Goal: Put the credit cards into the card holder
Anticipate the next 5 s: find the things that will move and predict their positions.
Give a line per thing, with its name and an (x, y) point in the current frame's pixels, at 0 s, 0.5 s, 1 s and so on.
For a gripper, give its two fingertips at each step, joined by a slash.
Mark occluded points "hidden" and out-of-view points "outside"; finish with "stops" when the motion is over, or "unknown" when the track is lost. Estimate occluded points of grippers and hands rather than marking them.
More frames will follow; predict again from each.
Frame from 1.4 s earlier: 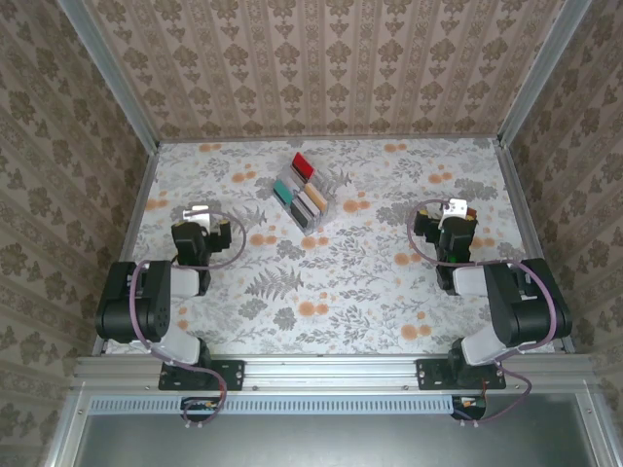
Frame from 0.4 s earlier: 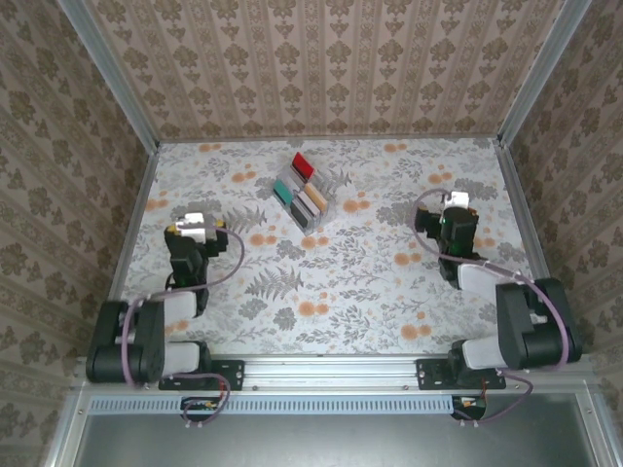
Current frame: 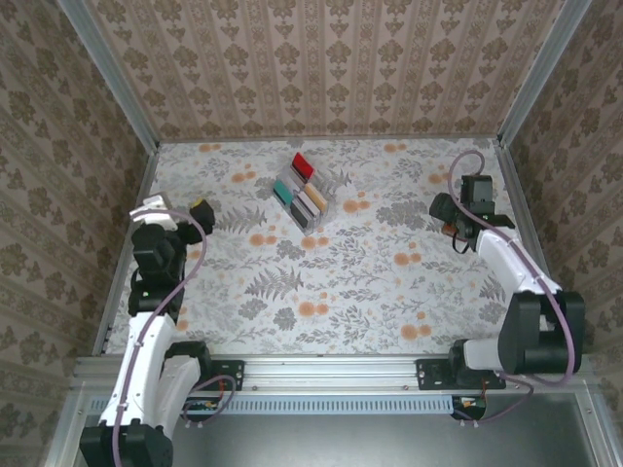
brown leather card holder: (460, 222) (435, 233) (410, 245) (388, 258) (375, 276) (372, 279) (365, 279) stops
robot's left gripper: (165, 213)/(199, 201) (250, 228)/(279, 228) (264, 234)/(293, 236) (272, 235)/(299, 237) (315, 261)/(334, 261) (338, 264)/(352, 262) (344, 273)/(356, 271) (351, 271)/(358, 269) stops
robot's right gripper: (439, 205)/(461, 216) (447, 200)/(463, 210) (435, 219)/(449, 227) (369, 269)/(383, 272) (385, 270)/(396, 273) (382, 280)/(390, 282) (376, 279)/(382, 281) (375, 279)/(382, 281) (376, 277)/(385, 279) (370, 269)/(382, 272) (366, 275)/(376, 276)

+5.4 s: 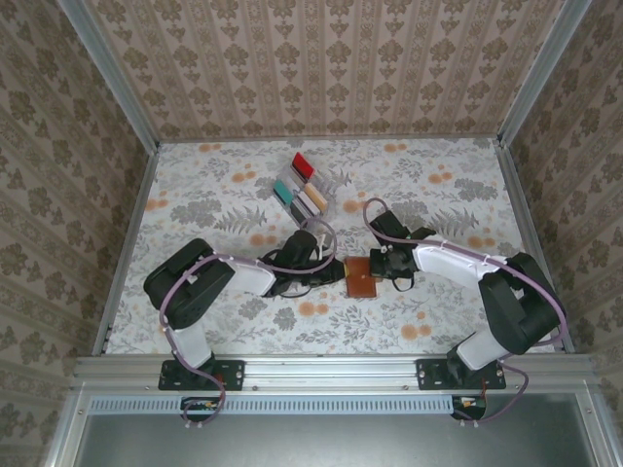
brown leather card holder: (360, 277) (357, 278) (348, 278) (343, 278) stops
clear stand with coloured cards: (301, 195) (301, 195) (301, 195) (301, 195) (302, 194) (303, 192) (328, 203) (350, 210) (361, 211) stops
black credit card: (299, 215) (299, 215) (299, 215) (299, 215) (300, 214) (301, 212) (323, 226) (345, 233) (356, 234) stops
robot's left gripper: (345, 272)/(345, 272) (341, 275)/(341, 275) (329, 274)/(334, 273) (284, 240)/(297, 235) (264, 228)/(277, 220) (263, 228)/(276, 221) (267, 232)/(280, 224) (280, 227)/(294, 221) (290, 230)/(304, 224) (288, 230)/(303, 224) (283, 230)/(299, 224)
robot's right gripper: (379, 271)/(381, 272) (387, 279)/(393, 280) (387, 272)/(399, 273) (342, 200)/(356, 201) (330, 197)/(339, 197) (330, 193)/(334, 192) (352, 202)/(353, 202) (382, 222)/(383, 221) (391, 213)/(397, 210) (360, 217)/(370, 213) (356, 234)/(364, 228)

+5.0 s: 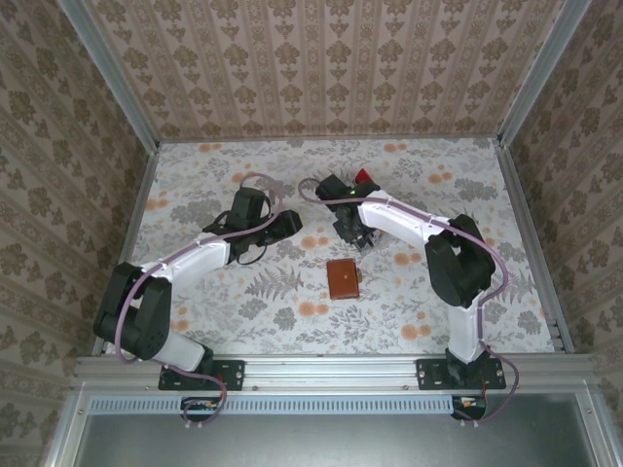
black credit card: (356, 234) (356, 234) (355, 236) (355, 236) (350, 231) (345, 226) (349, 215) (349, 209) (336, 203) (341, 203) (346, 202)
robot's left gripper: (283, 230)/(299, 224) (280, 230)/(296, 223) (280, 230)/(295, 223) (279, 230)/(294, 223) (279, 230)/(295, 223) (282, 231)/(297, 224) (290, 228)/(304, 221) (310, 214)/(321, 204) (328, 201)/(333, 194) (331, 190)/(331, 190) (331, 184)/(331, 184)
robot's right gripper: (356, 234)/(365, 228) (356, 232)/(364, 226) (358, 230)/(363, 226) (359, 228)/(362, 226) (359, 223)/(359, 222) (357, 227)/(357, 227) (359, 218)/(359, 218) (356, 204)/(356, 204) (345, 199)/(345, 199) (347, 195)/(350, 197) (343, 188)/(344, 189)

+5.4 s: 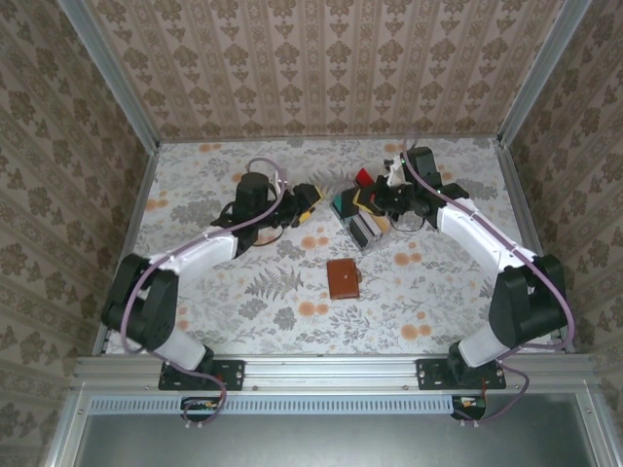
black credit card: (350, 201) (354, 231) (357, 261) (370, 274) (376, 278) stops
robot's left gripper: (314, 208)/(322, 196) (293, 241)/(312, 233) (305, 262)/(328, 257) (314, 262)/(340, 257) (324, 266)/(356, 266) (322, 271)/(354, 271) (323, 273)/(351, 274) (323, 270)/(342, 270) (319, 267)/(339, 267) (325, 260)/(356, 260) (323, 270)/(350, 272)
robot's right gripper: (354, 202)/(354, 202) (361, 262)/(361, 262) (362, 266)/(362, 266) (375, 268)/(375, 268) (381, 277)/(381, 277) stops

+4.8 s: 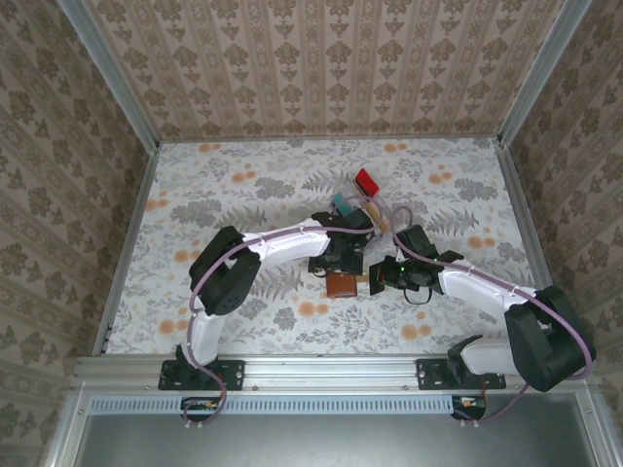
black credit card: (377, 278) (377, 278) (379, 277) (376, 261) (366, 269) (366, 273) (367, 269) (368, 265) (364, 269) (360, 265) (351, 274)
robot's left gripper: (321, 269)/(351, 271) (322, 266)/(338, 267) (320, 271)/(320, 271) (322, 269)/(322, 269) (324, 268)/(324, 268) (324, 271)/(324, 271) (324, 273)/(324, 273) (324, 273)/(324, 273) (325, 274)/(325, 274) stops
robot's right gripper: (382, 277)/(382, 277) (383, 278)/(383, 278) (384, 275)/(384, 275) (380, 260)/(380, 260) (370, 267)/(370, 267) (370, 272)/(370, 272) (370, 266)/(370, 266) (371, 263)/(371, 263) (367, 268)/(367, 268) (361, 265)/(361, 265) (350, 269)/(350, 269)

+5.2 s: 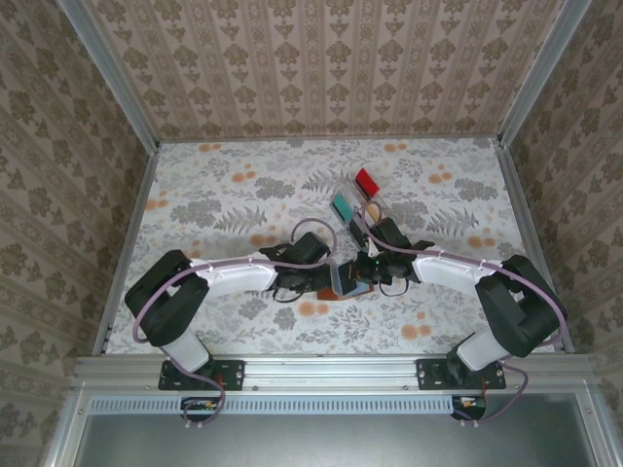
black credit card: (348, 277) (345, 277) (342, 277) (339, 276) (336, 277) (338, 278) (334, 279) (335, 281) (333, 281) stops
robot's left gripper: (316, 283)/(325, 281) (302, 273)/(328, 268) (310, 279)/(314, 279) (311, 279)/(315, 278) (309, 279)/(314, 278) (312, 278)/(315, 277) stops
robot's right gripper: (352, 276)/(352, 276) (348, 276)/(348, 276) (347, 275)/(347, 275) (344, 276)/(344, 276) (340, 276)/(340, 276) (343, 279)/(343, 279) (336, 279)/(339, 279) (341, 281)/(347, 282) (336, 281)/(340, 282) (341, 280)/(346, 281) (336, 283)/(339, 283)

